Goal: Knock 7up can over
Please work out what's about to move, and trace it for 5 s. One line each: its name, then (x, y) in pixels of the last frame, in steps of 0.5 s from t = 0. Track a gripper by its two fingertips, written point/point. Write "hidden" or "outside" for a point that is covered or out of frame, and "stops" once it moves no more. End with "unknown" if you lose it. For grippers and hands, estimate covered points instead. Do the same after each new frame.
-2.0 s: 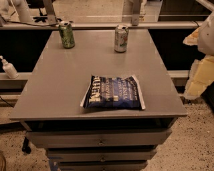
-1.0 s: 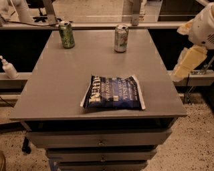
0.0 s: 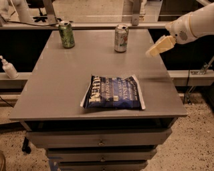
silver 7up can: (121, 38) (121, 38) (121, 38) (121, 38) (121, 38) (121, 38) (121, 38) (123, 36) (123, 36) (123, 34) (124, 29)
robot gripper with yellow fingers: (148, 54)/(167, 26) (146, 54)/(165, 27) (139, 54)/(159, 29) (132, 51)/(151, 29) (124, 49)/(144, 29) (118, 46)/(134, 30) (112, 43)/(124, 31) (115, 40)/(119, 34) (116, 40)/(120, 34) (116, 39)/(120, 32) (118, 36)/(120, 28)

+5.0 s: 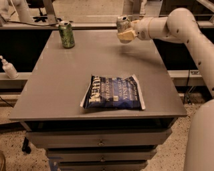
silver 7up can: (124, 29) (124, 27) (125, 31) (127, 38) (128, 46) (127, 50) (126, 53) (124, 55) (123, 57) (121, 55) (119, 53)
robot gripper with yellow fingers: (118, 36)/(120, 28) (120, 35)/(121, 26) (124, 40)/(123, 30) (128, 47)/(124, 36) (132, 55)/(126, 43) (131, 59)/(124, 46) (130, 62)/(122, 48) (130, 64)/(120, 49) (132, 68)/(115, 46) (136, 68)/(114, 43) (137, 69)/(114, 42)

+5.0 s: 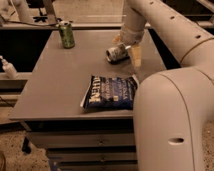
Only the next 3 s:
robot gripper with yellow fingers: (137, 69)/(114, 42) (137, 69)/(114, 42) (137, 69)/(114, 42) (137, 68)/(115, 39) (139, 66)/(121, 35) (143, 63)/(130, 29) (147, 58)/(141, 23)

